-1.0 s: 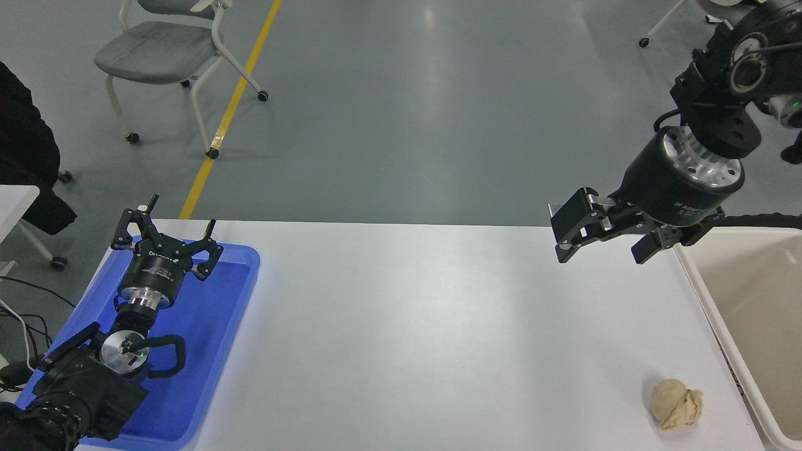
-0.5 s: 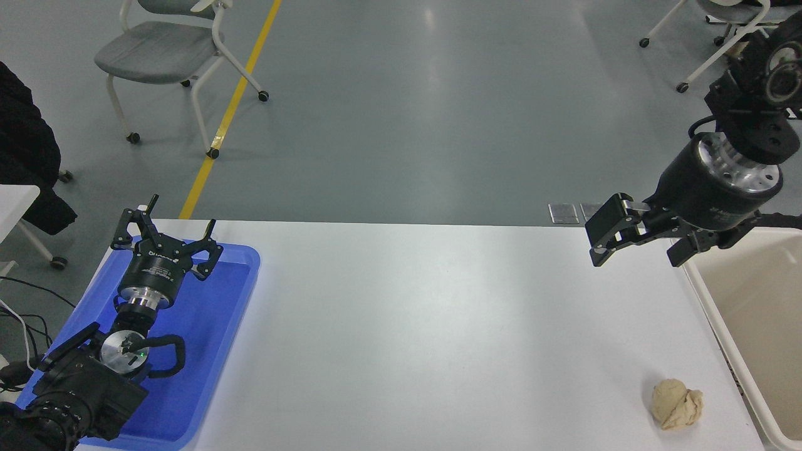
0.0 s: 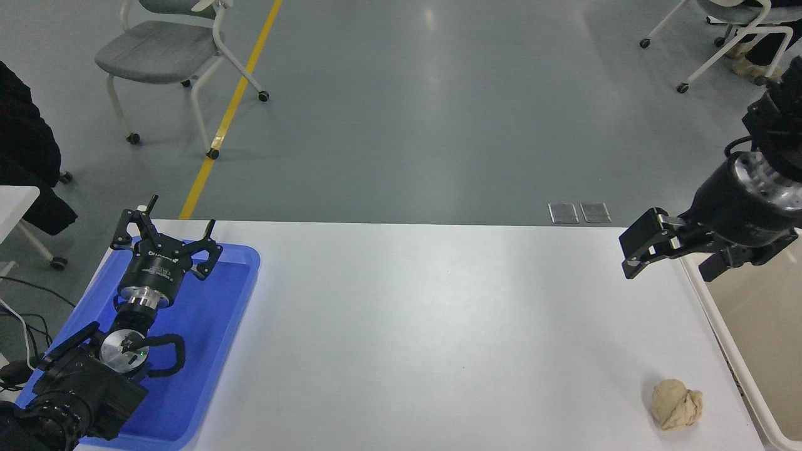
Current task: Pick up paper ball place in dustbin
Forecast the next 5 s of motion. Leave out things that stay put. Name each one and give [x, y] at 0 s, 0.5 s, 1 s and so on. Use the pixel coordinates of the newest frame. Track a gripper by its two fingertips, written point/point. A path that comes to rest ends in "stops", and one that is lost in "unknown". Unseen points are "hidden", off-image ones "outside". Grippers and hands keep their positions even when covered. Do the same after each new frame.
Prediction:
crumpled brown paper ball: [677, 405] [677, 405] [677, 405] [677, 405] [674, 406] [693, 379] [746, 311] [776, 271] hidden hidden [794, 308]
robot's right gripper: [632, 273]/[704, 277] [692, 337]/[761, 345] [677, 371]/[737, 383] [654, 386]/[710, 396] [665, 397]/[688, 400] [685, 384]/[685, 384] [743, 307]/[743, 307] [781, 257]/[781, 257] outside outside outside

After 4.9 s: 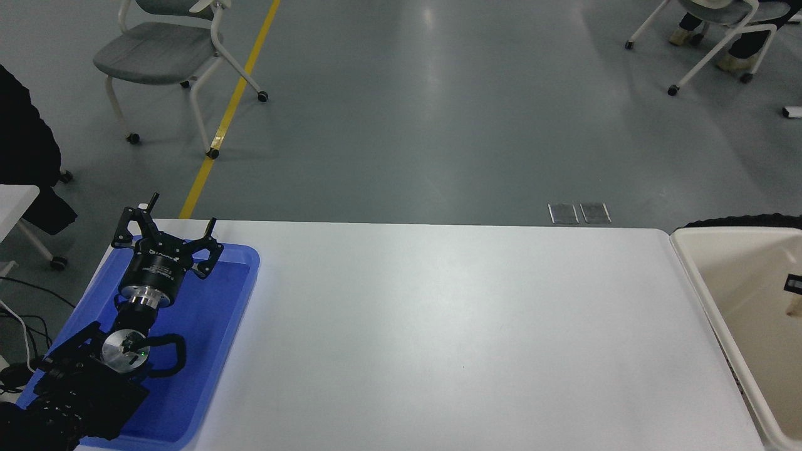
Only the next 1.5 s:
crumpled brown paper ball: [798, 303] [776, 326] hidden hidden
robot's right gripper: outside [760, 315]/outside [757, 314]/outside [748, 258]/[785, 297]

